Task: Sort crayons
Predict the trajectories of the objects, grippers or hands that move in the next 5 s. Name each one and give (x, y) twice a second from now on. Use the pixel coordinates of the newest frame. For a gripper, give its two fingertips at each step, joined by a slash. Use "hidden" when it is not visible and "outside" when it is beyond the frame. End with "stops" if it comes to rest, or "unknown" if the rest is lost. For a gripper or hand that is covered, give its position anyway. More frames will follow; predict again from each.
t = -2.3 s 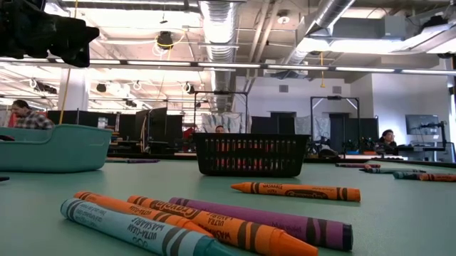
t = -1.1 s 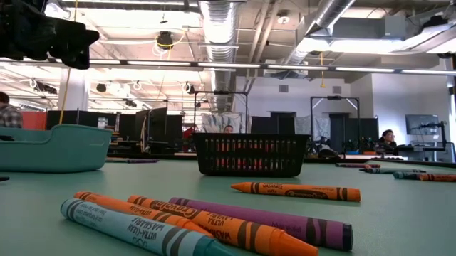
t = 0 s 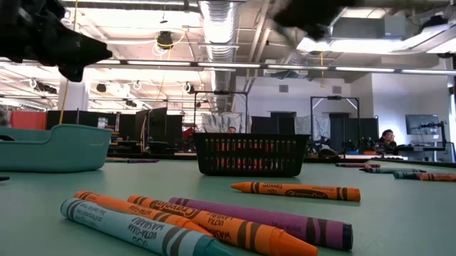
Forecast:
teal crayon: hidden hidden (58, 87) (72, 118) (82, 130) hidden hidden hidden hidden hidden hidden
robot's left gripper: (110, 52)/(106, 46) (108, 68)/(108, 66) stops
robot's right gripper: (283, 30)/(283, 31) (130, 12)/(130, 13) (61, 57)/(61, 57) (74, 98)/(75, 98) (75, 105)/(80, 107) (85, 96)/(91, 99) (199, 49)/(199, 55) (384, 94)/(377, 100) outside outside outside

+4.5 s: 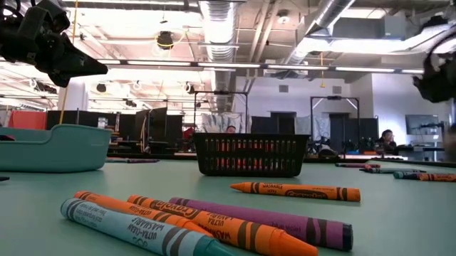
orange crayon: hidden hidden hidden (421, 120) (315, 93) (267, 86) (250, 127) hidden hidden hidden hidden
robot's left gripper: (107, 67)/(107, 66) (107, 67)/(107, 66) (107, 67)/(107, 67) (107, 67)/(107, 67) (107, 67)/(107, 67) (107, 67)/(107, 66) (107, 67)/(106, 66) (106, 66)/(106, 65) (106, 66)/(105, 65) (106, 67)/(105, 66) (105, 59)/(104, 58)
robot's right gripper: outside outside outside (418, 118)/(418, 118) (296, 85)/(296, 85) (259, 69)/(259, 69) (241, 117)/(241, 117) (235, 137)/(236, 137) (238, 141)/(238, 140) (246, 126)/(247, 126) (279, 55)/(277, 58)

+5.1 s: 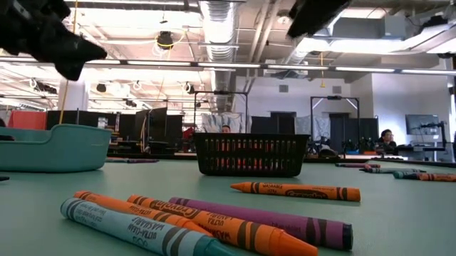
orange crayon: (296, 191) (296, 191) (296, 191) (296, 191) (296, 191) (297, 180) (299, 128) (276, 116) (251, 116) (244, 126) (240, 132)
robot's left gripper: (105, 52)/(104, 51) (146, 28)/(144, 26) (272, 77)/(270, 76) (307, 142)/(307, 144) (285, 172)/(281, 181) (258, 206)/(255, 210) (270, 155)/(269, 156) (260, 84)/(260, 85) (240, 116)/(240, 117) (235, 130)/(235, 130) (236, 132)/(236, 132)
robot's right gripper: (291, 36)/(287, 41) (355, 21)/(345, 28) (373, 41)/(361, 47) (364, 38)/(354, 44) (363, 38)/(354, 44) (364, 38)/(354, 44) (364, 38)/(354, 44) (363, 35)/(353, 41) (362, 34)/(352, 40) (331, 49)/(324, 52) (320, 53)/(314, 56)

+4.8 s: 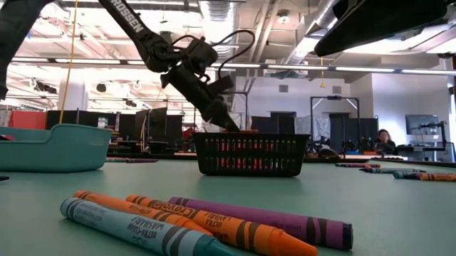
purple crayon: (383, 170) (383, 170) (383, 170) (383, 170) (383, 170) (383, 170) (383, 170) (383, 170) (385, 171) (369, 167) (293, 112)
robot's left gripper: (237, 130)/(237, 130) (234, 132)/(235, 133) (207, 84)/(209, 83) (160, 53)/(159, 48) (134, 62)/(132, 57) (126, 49)/(122, 43) (126, 87)/(123, 82) stops
robot's right gripper: (324, 52)/(318, 55) (320, 53)/(315, 56) (312, 58)/(307, 60) (301, 72)/(297, 75) (365, 135)/(363, 133) (360, 141)/(359, 140) (365, 156)/(364, 156) (365, 170)/(364, 169) (366, 176)/(364, 174) (346, 168)/(346, 168) (285, 116)/(285, 116)

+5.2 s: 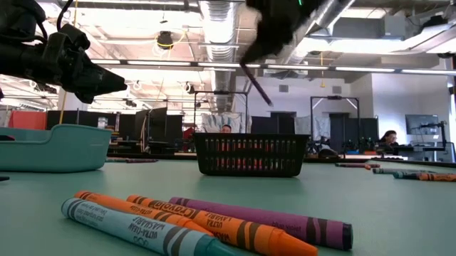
purple crayon: (256, 85) (256, 109) (256, 129) hidden hidden hidden hidden hidden hidden hidden hidden
robot's right gripper: (242, 69)/(242, 69) (221, 76)/(221, 76) (244, 114)/(244, 114) (242, 73)/(242, 78) outside/(336, 5) outside outside outside outside (422, 61)/(422, 61) (255, 81)/(255, 81)

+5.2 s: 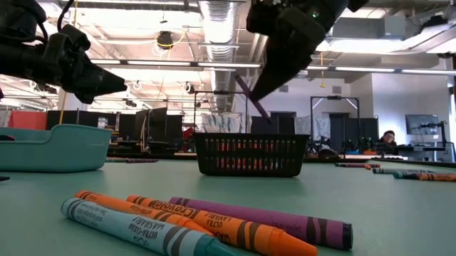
robot's left gripper: (125, 88)/(123, 83) (125, 88)/(123, 83) (125, 88)/(123, 83) (125, 88)/(123, 83) (123, 71)/(121, 58) (134, 45)/(131, 32) outside outside outside outside outside
robot's right gripper: (251, 98)/(251, 98) (254, 99)/(254, 100) (303, 120)/(301, 120) (364, 148)/(357, 148) (376, 140)/(366, 138) (379, 129)/(370, 126) (413, 64)/(403, 66) (405, 9)/(392, 16) (407, 17)/(394, 24) (407, 22)/(394, 28) (407, 23)/(394, 29)

